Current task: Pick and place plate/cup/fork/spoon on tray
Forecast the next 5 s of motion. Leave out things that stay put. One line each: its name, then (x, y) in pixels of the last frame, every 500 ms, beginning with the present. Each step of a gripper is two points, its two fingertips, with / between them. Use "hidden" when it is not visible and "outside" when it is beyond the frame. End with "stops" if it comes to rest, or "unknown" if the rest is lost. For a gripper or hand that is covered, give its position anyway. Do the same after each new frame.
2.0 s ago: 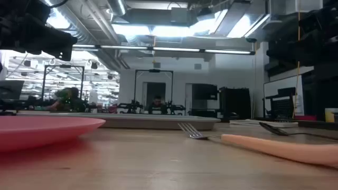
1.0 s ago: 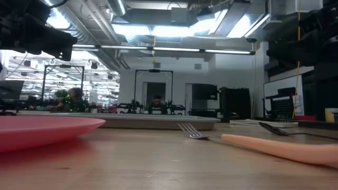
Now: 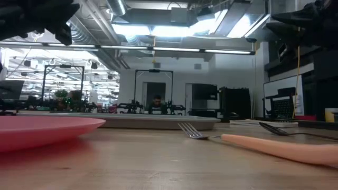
pink plate: (11, 132) (11, 132) (11, 132) (11, 132) (11, 132) (11, 123) (14, 131) (17, 107) (20, 102) (21, 117) (45, 126)
robot's left gripper: (80, 7)/(76, 2) (81, 7)/(76, 0) (78, 20)/(73, 12) (8, 82)/(9, 77) outside outside outside outside outside outside (24, 89)/(24, 89)
robot's right gripper: (268, 23)/(263, 30) (268, 23)/(263, 30) (265, 26)/(261, 33) (265, 28)/(261, 35) (267, 30)/(262, 37) (267, 30)/(262, 36) (267, 30)/(262, 37) (267, 30)/(262, 37) (269, 28)/(263, 35) stops

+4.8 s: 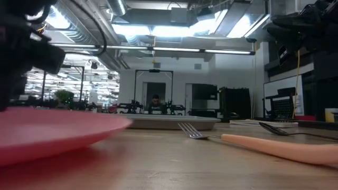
pink plate: (26, 132) (74, 117) (121, 102) (125, 104) (126, 111) (127, 116) stops
robot's left gripper: outside (74, 67)/(74, 67) (97, 67)/(97, 67) (92, 89)/(93, 89) (91, 90)/(94, 89) (105, 71)/(106, 67) (78, 86)/(75, 83) (73, 89)/(70, 87) (84, 77)/(82, 74) stops
robot's right gripper: (269, 28)/(263, 35) (269, 28)/(263, 35) (269, 25)/(264, 32) (269, 25)/(264, 32) (270, 25)/(264, 33) outside outside (307, 4)/(301, 15) outside outside outside

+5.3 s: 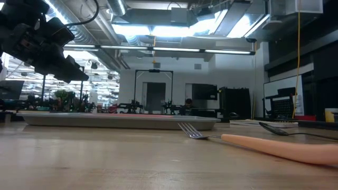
yellow cup: hidden hidden hidden hidden (213, 0) (205, 24) (185, 71) (181, 85) (185, 96) (187, 102) (187, 102)
robot's left gripper: (87, 78)/(84, 76) (86, 78)/(84, 76) (86, 78)/(84, 76) (87, 78)/(84, 76) (91, 79)/(90, 78) (93, 80)/(92, 78) stops
robot's right gripper: outside outside outside outside outside (216, 38)/(216, 38) (188, 74)/(188, 74) (185, 86)/(185, 86) (188, 98)/(188, 98) (189, 103)/(190, 103) (182, 97)/(183, 98)

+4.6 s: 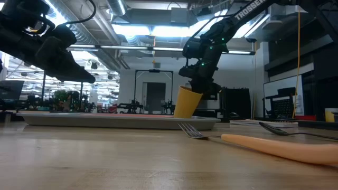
robot's right gripper: (188, 103)/(189, 103) (182, 96)/(184, 96) (187, 97)/(188, 98) (186, 97)/(187, 97) (188, 98)/(189, 98) (190, 103)/(191, 104) (185, 98)/(189, 99) (183, 74)/(187, 76) (215, 69)/(220, 72) (261, 102)/(267, 103) (285, 126)/(290, 126)

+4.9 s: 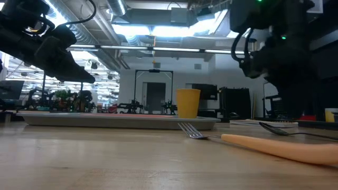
pink plate: (127, 116) (127, 116) (127, 116) (126, 116) (125, 116) (123, 116) (118, 116) (112, 116) stops
robot's right gripper: (282, 121)/(287, 121) (274, 125)/(279, 125) (178, 103)/(184, 106) (171, 112)/(176, 112) (174, 118)/(178, 118) (163, 115)/(167, 115) (164, 116)/(169, 117) (156, 121)/(161, 121) (149, 118)/(155, 119) (210, 99)/(217, 98) (193, 102)/(199, 102)

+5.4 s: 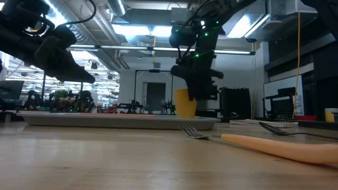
yellow cup: (185, 105) (181, 105) stops
metal spoon: (304, 134) (304, 134) (304, 134) (304, 134) (304, 134) (302, 134) (275, 117) (231, 95) (213, 105) (195, 115) hidden
robot's right gripper: (189, 101)/(195, 100) (181, 98)/(187, 98) (204, 101)/(210, 101) (237, 97)/(244, 100) (289, 126)/(297, 126) (294, 143)/(300, 142) (278, 127)/(279, 127) (206, 95)/(207, 95) (187, 114)/(187, 115) (187, 116)/(189, 117) (188, 117)/(190, 118)

